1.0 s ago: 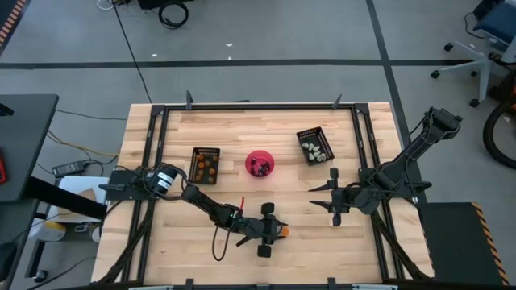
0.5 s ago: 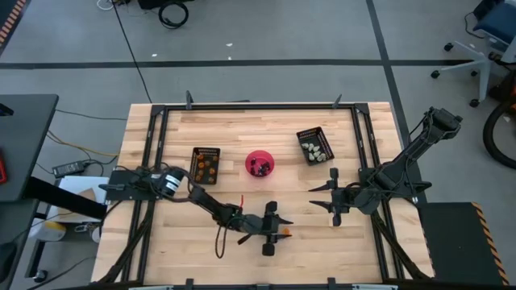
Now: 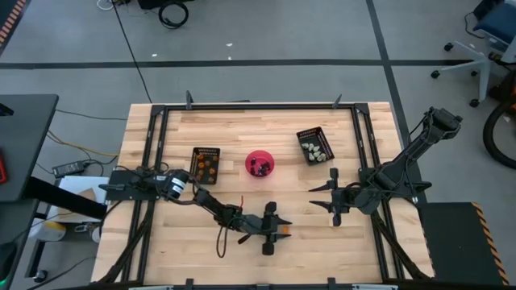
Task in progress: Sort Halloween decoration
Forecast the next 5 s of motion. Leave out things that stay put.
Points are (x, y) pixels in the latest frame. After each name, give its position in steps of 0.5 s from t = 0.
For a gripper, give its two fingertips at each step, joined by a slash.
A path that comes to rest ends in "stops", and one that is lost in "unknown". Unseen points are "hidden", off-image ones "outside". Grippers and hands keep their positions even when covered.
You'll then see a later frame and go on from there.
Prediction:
small orange pumpkin: (285, 230) (285, 229) (284, 228) hidden hidden hidden hidden hidden hidden hidden (206, 172)
robot's left gripper: (292, 227)/(291, 235) (291, 228)/(290, 235) (290, 230)/(290, 232) (282, 225)/(281, 227) (263, 208)/(264, 210) (237, 184)/(238, 186) (215, 171)/(216, 172) (206, 169)/(210, 172) (214, 165)/(221, 170) (253, 189)/(255, 196) (246, 169)/(248, 173)
robot's right gripper: (309, 201)/(309, 191) (309, 201)/(309, 191) (309, 201)/(309, 191) (310, 202)/(309, 192) (310, 203)/(309, 193) (310, 203)/(309, 193) (310, 203)/(309, 193) (310, 203)/(309, 193) (310, 203)/(309, 193) (319, 199)/(319, 188) (321, 180)/(320, 169)

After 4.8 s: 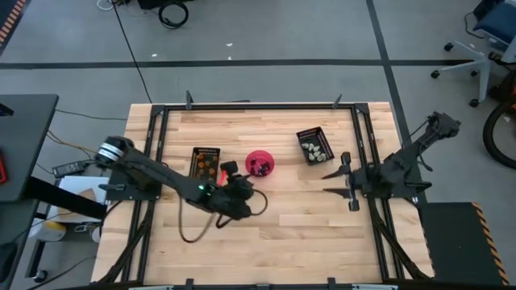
robot's left gripper: (252, 178)/(254, 183) (236, 161)/(236, 163) (213, 156)/(213, 157) (194, 149)/(194, 149) (198, 164)/(198, 164) (200, 174)/(200, 174) stops
robot's right gripper: (322, 191)/(320, 180) (324, 162)/(324, 152) (330, 145)/(332, 137) (328, 144)/(331, 136) (327, 142)/(330, 135) (333, 131)/(337, 126) stops

